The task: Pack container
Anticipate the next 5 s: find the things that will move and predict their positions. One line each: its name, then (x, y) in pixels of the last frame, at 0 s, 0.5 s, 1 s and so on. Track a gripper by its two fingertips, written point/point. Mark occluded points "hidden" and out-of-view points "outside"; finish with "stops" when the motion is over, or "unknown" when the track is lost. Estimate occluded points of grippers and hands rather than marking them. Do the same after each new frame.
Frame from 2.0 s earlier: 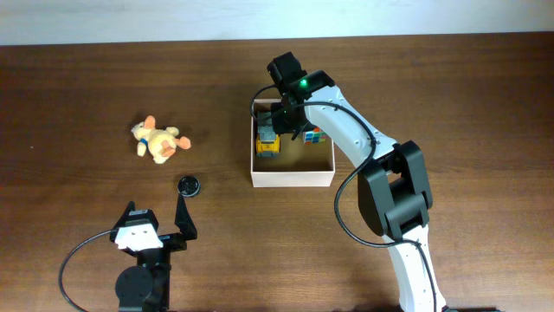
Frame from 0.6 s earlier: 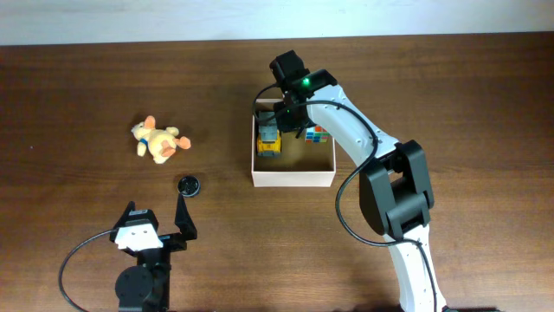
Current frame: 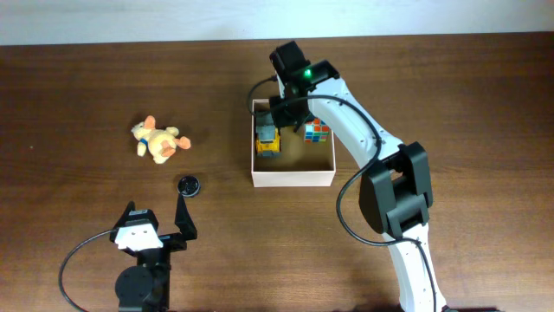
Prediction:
blue ball with face: hidden hidden hidden (384, 195) (384, 195) (384, 195) (384, 195) (384, 195) (384, 195) (385, 195) (384, 179)
robot's right gripper: (277, 119)/(292, 116) (292, 109)/(310, 106) (366, 105)/(400, 107) (375, 99)/(410, 100) (408, 151)/(450, 157) (384, 186)/(420, 193) (373, 195)/(406, 199) (371, 195)/(402, 197) (374, 194)/(398, 195) (379, 194)/(393, 194) (382, 177)/(396, 177)

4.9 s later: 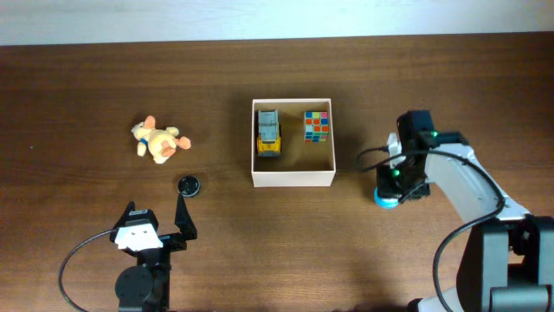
blue ball with face: (387, 195) (375, 133) (348, 113) (311, 120) (295, 123) stops
robot's right gripper: (380, 193)/(394, 193) (383, 124)/(398, 124) (308, 104)/(322, 101) (290, 125)/(303, 123) (287, 123)/(299, 122) (278, 118)/(304, 118) (276, 118)/(304, 117) (332, 70)/(377, 71) (444, 71)/(493, 80) (452, 72)/(502, 83) (451, 72)/(501, 83)

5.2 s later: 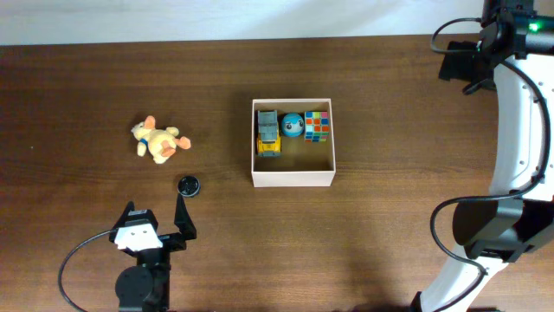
robot's left gripper: (134, 203)/(178, 196) (126, 189)/(174, 183) (132, 123)/(180, 116) (165, 153)/(206, 147) (169, 175)/(209, 167) (174, 193)/(212, 179) (170, 185)/(208, 173) (172, 198)/(209, 190) (174, 193)/(207, 186) (178, 189)/(202, 184) (179, 197)/(202, 192)

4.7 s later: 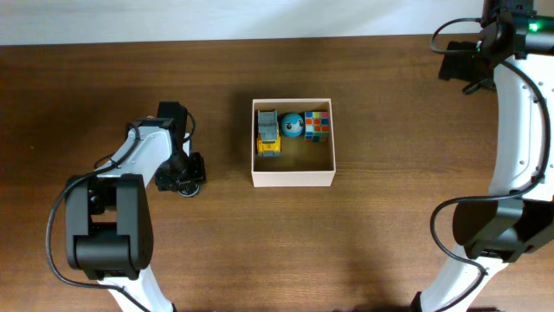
small black round cap: (189, 185) (187, 186) (187, 185) hidden hidden hidden hidden hidden hidden hidden (319, 151)
robot's left gripper: (178, 190)/(202, 186) (180, 196)/(201, 192) (182, 194)/(201, 190) (184, 133)/(203, 129) (242, 82)/(264, 85) (288, 112)/(307, 121) (292, 137)/(309, 146) (298, 140)/(316, 148) (307, 137)/(325, 146) (304, 140)/(325, 151) (298, 134)/(331, 152)

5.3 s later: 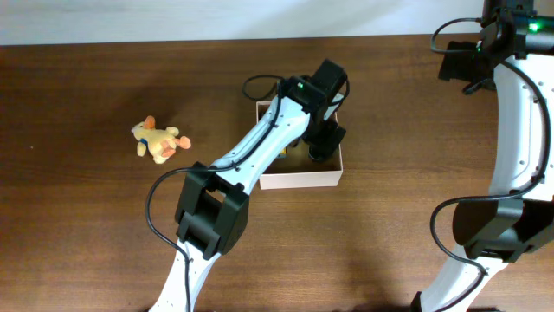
yellow plush duck: (159, 140) (159, 140) (159, 140) (159, 140) (160, 141) (163, 142) (162, 141) (159, 128) (156, 114) (193, 105) (259, 110)
robot's left gripper: (298, 126)/(332, 144) (257, 99)/(297, 111) (142, 113)/(182, 99) (141, 146)/(174, 130) (150, 147)/(181, 131) (159, 145)/(175, 136) (161, 147)/(173, 141) (161, 149)/(172, 145) (153, 113)/(163, 111) (192, 93)/(202, 94) (257, 99)/(269, 109)

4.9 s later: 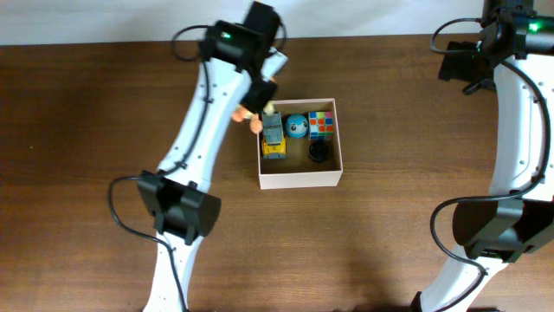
blue ball with face: (297, 126) (297, 126) hidden hidden hidden hidden hidden hidden hidden hidden (285, 124)
small black round cap: (319, 151) (319, 151) (319, 151) hidden hidden hidden hidden hidden hidden hidden (307, 151)
yellow plush duck: (253, 107) (287, 125) (300, 134) (301, 146) (303, 153) (302, 156) (296, 163) (290, 161) (283, 159) (277, 158) (277, 158)
open pale cardboard box: (299, 143) (299, 143) (299, 143) (299, 143) (299, 143) (299, 143) (300, 148) (294, 146) (288, 144) (281, 142) (281, 142)
yellow and grey toy truck: (274, 135) (274, 135) (274, 135) (274, 135) (274, 135) (274, 135) (274, 139) (270, 136) (266, 133) (261, 130) (261, 130)
multicoloured puzzle cube: (320, 125) (320, 125) (320, 125) (320, 125) (320, 125) hidden hidden hidden hidden (309, 127) (309, 127)
robot's left gripper: (247, 96)/(259, 105) (290, 112)/(292, 116) (307, 121)/(310, 125) (311, 133)/(314, 137) (313, 146)/(316, 149) (311, 151)/(315, 156) (297, 144)/(317, 169) (284, 137)/(305, 162) (271, 131)/(294, 153) (282, 133)/(304, 157) (285, 93)/(310, 119)

